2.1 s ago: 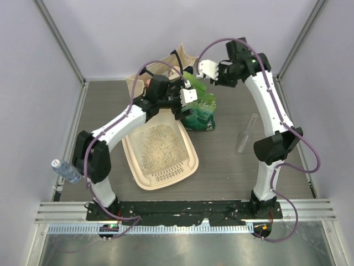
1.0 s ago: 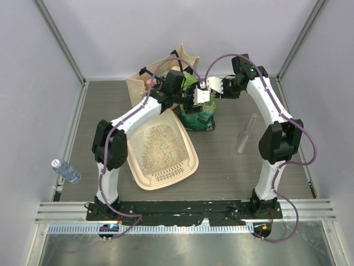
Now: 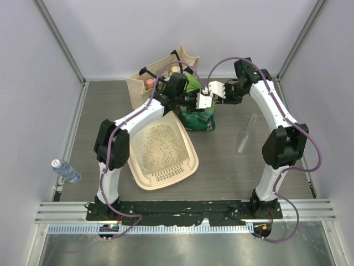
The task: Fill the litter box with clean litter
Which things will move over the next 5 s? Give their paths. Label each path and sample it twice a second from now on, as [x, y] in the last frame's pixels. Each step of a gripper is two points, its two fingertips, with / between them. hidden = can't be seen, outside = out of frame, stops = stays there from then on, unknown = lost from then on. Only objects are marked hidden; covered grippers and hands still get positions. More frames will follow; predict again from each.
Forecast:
robot's left gripper: [207, 99]/[206, 108] [199, 97]/[199, 111] [198, 96]/[198, 109] [198, 96]/[199, 108] [199, 93]/[200, 103] [200, 98]/[200, 103] [201, 102]/[201, 102] [202, 100]/[202, 101] stops
robot's right gripper: [226, 102]/[226, 100] [231, 90]/[231, 87] [220, 93]/[220, 90] [224, 97]/[224, 94] [225, 97]/[225, 95] [226, 100]/[226, 97] [227, 92]/[227, 89] [220, 94]/[220, 92] [219, 94]/[218, 92] [217, 95]/[216, 93] [214, 95]/[214, 92]

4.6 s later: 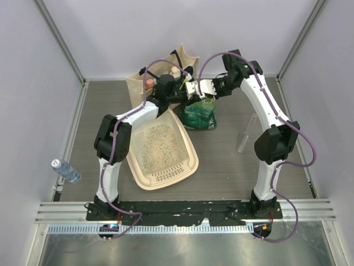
black bag clip: hidden hidden [228, 95] [228, 94] [226, 93] hidden hidden hidden hidden hidden [226, 104]
robot's left gripper: [202, 100]/[202, 100] [201, 99]/[201, 100] [204, 99]/[205, 101] [210, 99]/[211, 106] [208, 97]/[209, 107] [207, 96]/[209, 108] [209, 96]/[210, 105] [208, 100]/[209, 106] [214, 98]/[214, 105] [213, 97]/[213, 103] [212, 95]/[212, 101]
robot's right gripper: [216, 95]/[215, 93] [214, 94]/[214, 92] [230, 93]/[230, 90] [226, 97]/[226, 94] [226, 93]/[227, 90] [224, 93]/[224, 90] [224, 96]/[224, 93] [223, 99]/[223, 97] [225, 102]/[225, 99] stops

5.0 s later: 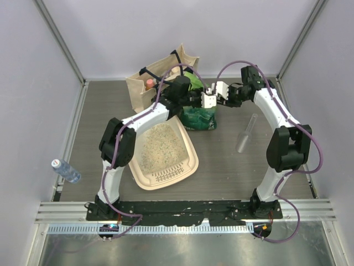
black bag clip: [226, 104] [224, 105] [222, 106] [224, 102] [227, 97] [223, 98] [224, 96] [221, 99] [219, 98] [219, 96] [220, 95]
robot's left gripper: [212, 94]/[212, 101] [209, 99]/[209, 106] [211, 101]/[211, 107] stops
robot's right gripper: [224, 104]/[224, 101] [220, 105]/[220, 102] [221, 104]/[222, 102] [224, 103]/[225, 100] [229, 97]/[229, 95] [224, 97]/[225, 94] [225, 96]/[225, 93] [221, 100]/[220, 97] [220, 99]/[220, 96] [220, 96]/[220, 93] [221, 95]/[221, 92]

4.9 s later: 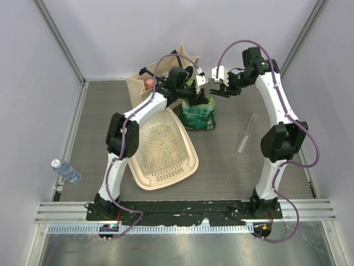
black bag clip: [220, 94] [220, 97] [219, 98] [218, 100] [218, 101] [218, 99] [218, 98] [215, 98] [213, 98] [213, 102] [212, 105]
robot's left gripper: [209, 102]/[209, 103] [209, 102]/[209, 103] [209, 102]/[209, 103] [208, 103]/[208, 104] [207, 102]/[207, 103] [206, 102]/[206, 102] [206, 102]/[206, 102] [205, 100]/[206, 103] [202, 99]/[206, 108] [196, 96]/[197, 107] [204, 104]/[205, 115]
robot's right gripper: [221, 94]/[221, 91] [221, 98]/[221, 96] [220, 98]/[219, 95] [218, 101]/[218, 98] [217, 101]/[217, 98] [219, 98]/[219, 96] [218, 97]/[218, 95] [216, 97]/[215, 94] [213, 97]/[212, 94] [212, 96]/[212, 94] [213, 106]/[212, 103]

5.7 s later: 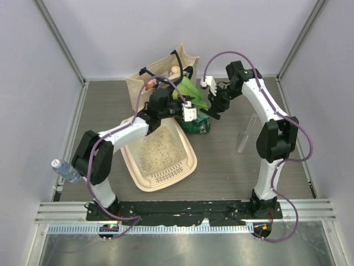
black bag clip: [210, 114] [213, 113] [218, 110] [222, 101] [220, 104] [218, 105] [216, 105] [213, 104] [210, 103] stops
robot's left gripper: [196, 99]/[197, 111] [204, 102]/[203, 109] [206, 105]/[205, 106] [206, 105]/[206, 105] [206, 105]/[206, 105] [206, 105]/[206, 105] [205, 101]/[205, 109] [193, 98]/[197, 117] [184, 97]/[191, 116] [180, 101]/[188, 120] [178, 101]/[186, 120]
robot's right gripper: [211, 113]/[211, 111] [214, 112]/[214, 110] [219, 110]/[219, 107] [223, 101]/[223, 99] [220, 103]/[220, 101] [219, 105]/[219, 102] [218, 104]/[218, 101] [214, 104]/[214, 101] [210, 103]/[210, 100] stops

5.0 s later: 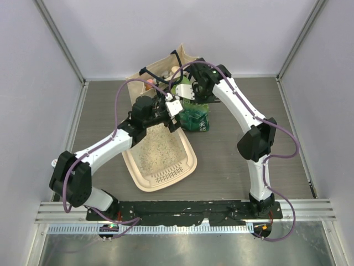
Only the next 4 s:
black bag clip: [209, 101] [208, 102] [208, 102] [207, 102] [205, 101] [202, 101] [198, 101] stops
robot's left gripper: [177, 101]/[186, 120] [177, 102]/[186, 121] [177, 103]/[185, 121] [176, 104]/[184, 123] [176, 105]/[184, 124] [174, 108]/[182, 126] [174, 109]/[182, 127] [174, 110]/[182, 128] [161, 89]/[176, 106]
robot's right gripper: [208, 102]/[208, 99] [207, 101]/[207, 99] [207, 102]/[206, 100] [207, 101]/[206, 99] [204, 102]/[204, 99] [201, 102]/[201, 99] [197, 102]/[197, 100] [193, 108]/[194, 92] [219, 78]/[233, 66]

